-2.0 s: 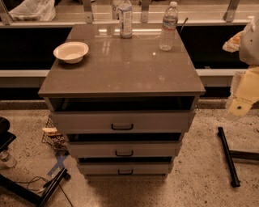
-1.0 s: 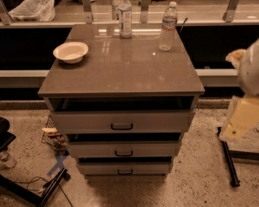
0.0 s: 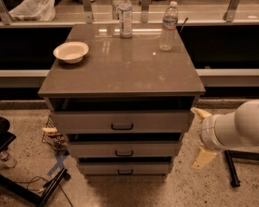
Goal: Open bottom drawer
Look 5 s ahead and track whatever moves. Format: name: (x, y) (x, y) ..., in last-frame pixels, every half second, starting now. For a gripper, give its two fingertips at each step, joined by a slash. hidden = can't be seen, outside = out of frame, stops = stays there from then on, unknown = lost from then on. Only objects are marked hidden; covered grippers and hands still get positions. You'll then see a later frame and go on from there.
robot gripper with yellow fingers: (191, 109)/(193, 167) (189, 106)/(188, 163) (180, 126)/(176, 181) (172, 145)/(165, 198) (165, 154)/(155, 205) (160, 154)/(148, 205) (156, 153)/(145, 204) (155, 163)/(147, 205) (155, 173)/(148, 205) (132, 163)/(129, 205) (125, 161)/(124, 205)

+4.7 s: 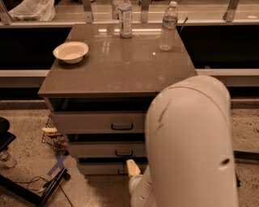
robot gripper with yellow fingers: (129, 161)/(126, 205) (123, 162)/(123, 204) (119, 163)/(120, 203) (116, 163)/(118, 199) (116, 162)/(119, 195) (119, 162)/(121, 193) (124, 164)/(125, 193) (127, 166)/(128, 193) (125, 167)/(126, 193) (124, 168)/(126, 193) (125, 169)/(126, 192)

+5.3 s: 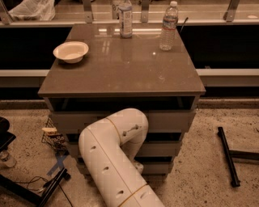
gray drawer with black handle: (125, 167) (125, 167) (125, 167) (125, 167) (125, 167) (125, 167) (125, 168) (125, 170) (125, 171) stops
robot gripper with yellow fingers: (125, 169)/(126, 192) (125, 170)/(126, 192) (125, 170)/(126, 192) (125, 171)/(126, 193) (125, 171)/(127, 193) (125, 172)/(127, 194) (125, 173)/(127, 194) (126, 179)/(127, 200) (126, 181)/(128, 202) (127, 183)/(129, 204) (128, 185)/(131, 205)

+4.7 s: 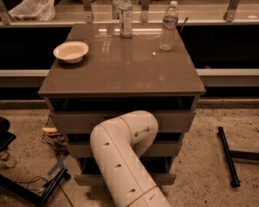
robot gripper with yellow fingers: (127, 184)/(129, 205) (129, 185)/(132, 205) (131, 189)/(136, 205) (138, 189)/(143, 205) (151, 188)/(156, 205) (161, 185)/(167, 205) (161, 182)/(166, 205) (158, 173)/(164, 197) (157, 168)/(163, 191) (156, 165)/(162, 187) (152, 164)/(159, 184)

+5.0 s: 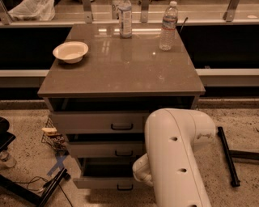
gray drawer with black handle: (125, 174) (125, 174) (125, 174) (125, 175) (125, 181) (125, 184) (125, 185) (125, 187) (125, 191) stops
robot gripper with yellow fingers: (152, 164)/(159, 184) (149, 168)/(158, 181) (148, 171)/(158, 181) (148, 175)/(158, 185) (147, 188)/(157, 197) (148, 195)/(158, 204) (149, 197)/(159, 205) (151, 200)/(161, 205) (152, 205)/(163, 205) outside outside

